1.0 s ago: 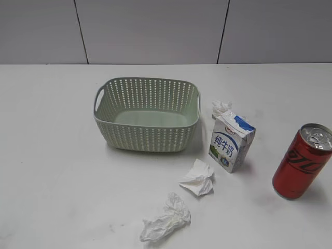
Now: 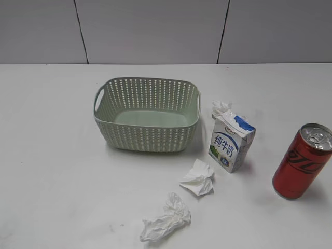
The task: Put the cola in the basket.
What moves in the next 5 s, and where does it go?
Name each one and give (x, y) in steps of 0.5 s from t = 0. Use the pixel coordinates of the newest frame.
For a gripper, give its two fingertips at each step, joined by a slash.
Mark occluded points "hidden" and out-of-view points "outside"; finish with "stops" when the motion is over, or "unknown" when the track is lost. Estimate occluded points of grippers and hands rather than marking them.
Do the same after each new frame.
red cola can: (303, 161) (303, 161) (303, 161) (303, 160) (302, 156) (300, 155) (302, 160) (304, 164) (285, 89) (207, 54) (173, 95)
robot's right gripper: outside outside outside (317, 153)/outside (292, 150)/(324, 144) (285, 148)/(315, 142) (290, 155)/(317, 150) (294, 161)/(321, 157) (286, 76)/(313, 73) (177, 50)/(200, 43) (154, 105)/(172, 94)

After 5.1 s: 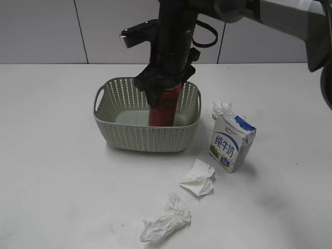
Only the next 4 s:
red cola can: (165, 104) (157, 103) stops
robot's right gripper: (153, 105)/(172, 94) (146, 107)/(170, 94) (150, 36)/(177, 29) (259, 7)/(289, 6) outside outside outside outside outside

